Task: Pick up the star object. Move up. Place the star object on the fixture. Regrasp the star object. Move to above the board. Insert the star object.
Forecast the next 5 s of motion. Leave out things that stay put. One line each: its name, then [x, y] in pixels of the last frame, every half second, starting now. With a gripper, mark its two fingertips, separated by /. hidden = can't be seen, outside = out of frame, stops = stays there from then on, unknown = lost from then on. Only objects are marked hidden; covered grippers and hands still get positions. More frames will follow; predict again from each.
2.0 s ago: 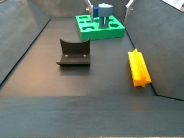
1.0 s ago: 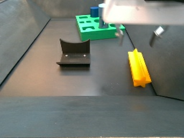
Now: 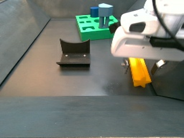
yellow star peg: [139, 68] [137, 68] [134, 67] [133, 66] [134, 62] [136, 53] [140, 43] [138, 28] [136, 13] [126, 2] [112, 1]
gripper: [126, 72]/[150, 74] [121, 79]/[144, 80] [126, 79]/[136, 79] [126, 79]/[137, 79] [127, 76]/[137, 77] [130, 67]/[141, 68] [133, 56]/[145, 57] [138, 42]/[151, 43] [134, 23]/[148, 24] [119, 11]/[132, 11] [106, 3]/[118, 3]

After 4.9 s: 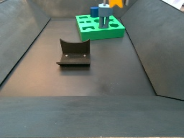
yellow star peg: [114, 1] [105, 1] [92, 5] [79, 10] [76, 19] [74, 29] [74, 39] [74, 41] stops
gripper: [109, 5]/[121, 5] [97, 4]/[109, 4] [84, 16]/[96, 16] [73, 18]/[85, 18] [68, 25]/[79, 24] [70, 44]/[80, 44] [69, 56]/[79, 56] [64, 56]/[84, 56] [61, 44]/[83, 44] [58, 29]/[82, 29] [57, 2]/[81, 1]

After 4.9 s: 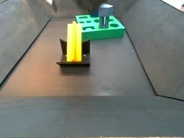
gripper: [57, 8]/[81, 8] outside outside outside outside outside outside stops

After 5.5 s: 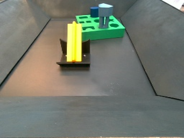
yellow star peg: [74, 42] [74, 42] [74, 42] [74, 40] [72, 32] [68, 17] [64, 1] [77, 0] hidden hidden hidden
gripper: outside [63, 9]/[86, 7] [64, 25]/[86, 23] [69, 36]/[81, 35] [68, 25]/[77, 25] [63, 9]/[73, 9] outside outside outside outside outside

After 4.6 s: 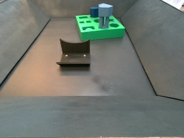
yellow star peg: hidden hidden [103, 0] [106, 0] [107, 1] [109, 4] [110, 6] [111, 7] [111, 7] [110, 9] [112, 12]
gripper: outside outside outside outside outside outside outside outside outside [107, 1]/[114, 1] [110, 6]/[117, 7]

